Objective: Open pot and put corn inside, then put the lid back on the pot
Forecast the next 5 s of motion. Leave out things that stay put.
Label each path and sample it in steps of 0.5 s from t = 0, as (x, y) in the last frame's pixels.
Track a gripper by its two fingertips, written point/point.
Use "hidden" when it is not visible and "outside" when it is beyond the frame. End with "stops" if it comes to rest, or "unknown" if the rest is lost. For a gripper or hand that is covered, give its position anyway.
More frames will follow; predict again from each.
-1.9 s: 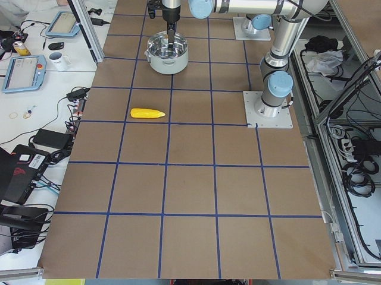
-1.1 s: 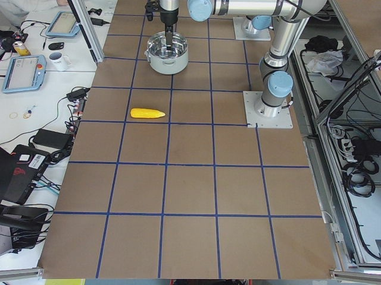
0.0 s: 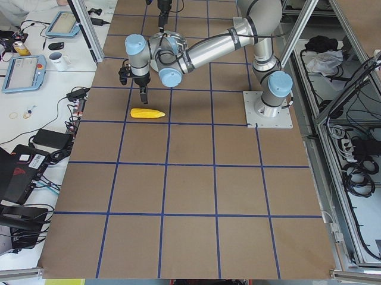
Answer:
yellow corn cob: (147, 113) (147, 113) (147, 113) (147, 112) (147, 107) (147, 103) (147, 100) (147, 97) (147, 95) (147, 95) (148, 85)
robot's left gripper: (146, 103)/(146, 90) (143, 118)/(143, 105) (143, 120)/(143, 111) (144, 118)/(144, 111) (143, 110)/(143, 104) (143, 107)/(143, 102) (143, 105)/(143, 101) (143, 101)/(143, 96) (143, 101)/(143, 96) stops
robot's right gripper: (161, 33)/(165, 25) (162, 41)/(166, 32) (163, 42)/(167, 33) (163, 43)/(167, 35) (164, 45)/(168, 36) (165, 44)/(167, 38) (164, 44)/(166, 38) (163, 44)/(166, 37) (164, 43)/(166, 38) (164, 42)/(165, 37) (164, 23)/(165, 18)

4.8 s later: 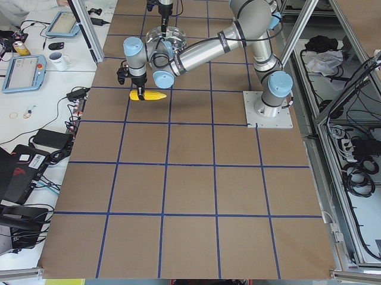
yellow corn cob: (147, 95) (150, 74) (154, 54) (161, 42) (164, 44) (167, 47) (167, 49) (167, 51) stops
robot's left gripper: (143, 100)/(143, 96) (143, 87)/(143, 83) (149, 58)/(148, 53) (158, 45)/(157, 40) (162, 47)/(162, 43) (164, 53)/(164, 49) (164, 53)/(163, 47) (167, 49)/(165, 39) (164, 46)/(163, 35) (160, 51)/(161, 39) (163, 46)/(165, 35)
robot's right gripper: (164, 37)/(165, 32) (166, 9)/(166, 4) outside outside outside outside outside outside outside outside (166, 5)/outside

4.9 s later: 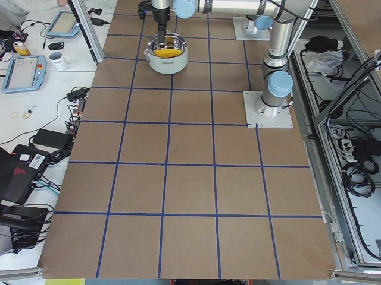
robot's left gripper: (163, 48)/(164, 37) (165, 45)/(166, 34) (165, 44)/(166, 33) (165, 44)/(166, 33) (166, 41)/(168, 29) stops
robot's right gripper: outside (164, 21)/(165, 17) (162, 34)/(164, 30) (162, 40)/(163, 35) (162, 41)/(164, 36) (164, 41)/(165, 37) (164, 42)/(166, 38) (164, 42)/(166, 37) (165, 43)/(166, 38) (164, 43)/(166, 38) (162, 37)/(164, 31)

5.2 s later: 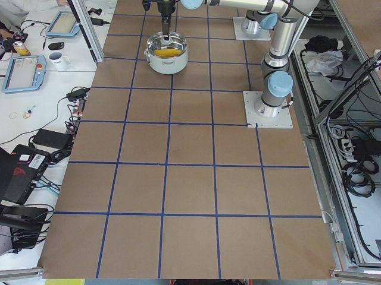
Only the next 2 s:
robot's right gripper: (163, 24)/(164, 17) outside outside stops

